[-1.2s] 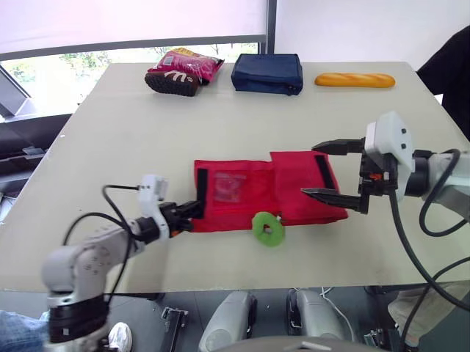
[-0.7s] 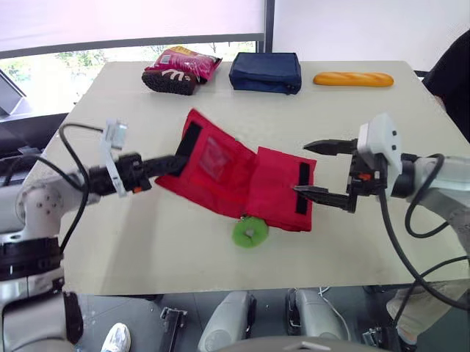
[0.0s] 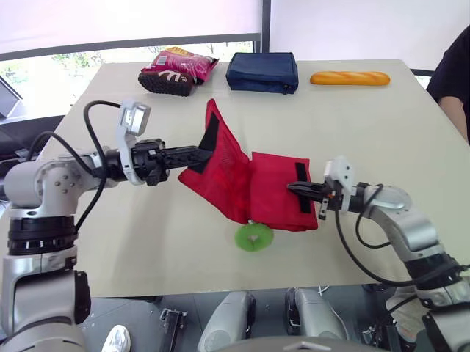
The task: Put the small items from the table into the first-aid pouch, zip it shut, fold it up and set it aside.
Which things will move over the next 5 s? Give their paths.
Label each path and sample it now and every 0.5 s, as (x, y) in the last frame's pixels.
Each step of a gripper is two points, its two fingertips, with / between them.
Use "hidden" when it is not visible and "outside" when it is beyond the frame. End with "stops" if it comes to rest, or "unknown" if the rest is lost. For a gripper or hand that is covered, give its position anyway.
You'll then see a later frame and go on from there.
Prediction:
red first-aid pouch: (248, 180) (269, 181) (275, 185) (281, 191) (283, 189) (283, 189) (282, 190) (281, 191) (283, 190) (282, 191) (277, 191)
left gripper: (212, 153)/(210, 156) (265, 165)/(263, 169) (289, 180)/(288, 183) (300, 191)/(298, 194) (302, 186)/(309, 200) (301, 189)/(307, 205) (295, 189)/(299, 211) (282, 186)/(284, 216) (245, 168)/(248, 205) (237, 161)/(241, 201) (220, 158)/(225, 199)
right gripper: (287, 185)/(286, 187) (282, 192)/(281, 195) (289, 200)/(288, 203) (354, 175)/(353, 178) (359, 174)/(358, 176) (345, 176)/(344, 178) (317, 181)/(316, 183) (304, 192)/(303, 194) (300, 155)/(299, 158) (309, 161)/(303, 171) (306, 170)/(297, 186)

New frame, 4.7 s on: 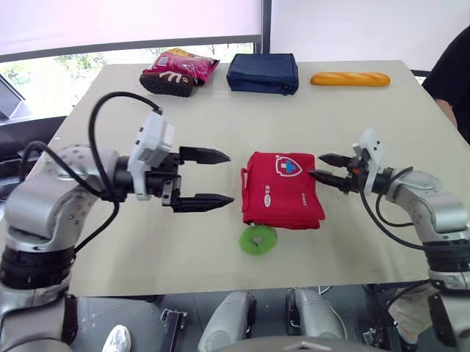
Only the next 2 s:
red first-aid pouch: (281, 191) (274, 191) (316, 169) (357, 146) (391, 128)
green ring zipper pull: (258, 240) (254, 241) (282, 197) (311, 154) (333, 120)
left gripper: (231, 158)/(235, 199) (213, 157)/(219, 199) (215, 140)/(225, 180) (218, 123)/(230, 162) (220, 110)/(235, 147)
right gripper: (318, 157)/(308, 172) (297, 178)/(289, 194) (331, 164)/(325, 174) (365, 150)/(361, 153) (392, 139)/(390, 136)

